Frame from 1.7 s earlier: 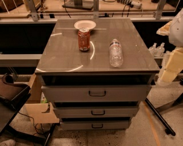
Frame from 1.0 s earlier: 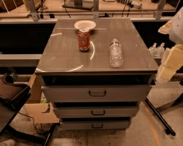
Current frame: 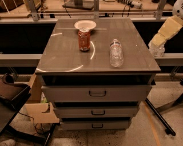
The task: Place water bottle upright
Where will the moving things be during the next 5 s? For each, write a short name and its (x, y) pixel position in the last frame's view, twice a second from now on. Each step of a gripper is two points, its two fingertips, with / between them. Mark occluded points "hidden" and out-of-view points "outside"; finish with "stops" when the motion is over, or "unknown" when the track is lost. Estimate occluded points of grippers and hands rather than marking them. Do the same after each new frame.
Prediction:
robot gripper with yellow fingers: (151, 46)/(177, 27) (149, 44)/(180, 27) (147, 41)/(182, 28) (138, 38)/(178, 26) (130, 35)/(171, 28) (126, 34)/(165, 28) (122, 36)/(160, 30) (118, 39)/(156, 32) (117, 40)/(154, 37) (113, 43)/(150, 42) (110, 46)/(146, 46)

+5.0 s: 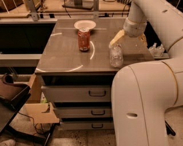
clear plastic water bottle: (116, 53) (116, 53) (119, 52) (121, 51) (121, 51) (122, 49) (128, 38) (133, 28) (136, 23) (138, 18) (138, 18)
robot gripper with yellow fingers: (110, 46)/(146, 46) (108, 50)/(140, 49) (111, 52)/(133, 49) (113, 53)/(129, 48) (113, 52)/(128, 48) (115, 50)/(130, 46) (120, 39)/(134, 36) (125, 29)/(137, 26) (128, 25)/(136, 22) (130, 20)/(135, 17) (131, 20)/(134, 17)

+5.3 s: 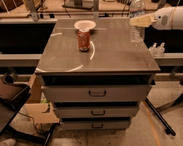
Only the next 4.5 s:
clear plastic water bottle: (137, 20) (136, 25) (134, 30) (133, 33) (132, 35) (130, 37) (129, 39) (127, 41) stops
robot gripper with yellow fingers: (130, 22)/(133, 19) (128, 27)/(132, 23) (127, 32)/(131, 28) (126, 36)/(130, 31) (125, 38)/(129, 33) (123, 40)/(127, 35) (122, 42)/(126, 37) (121, 44)/(125, 38) stops

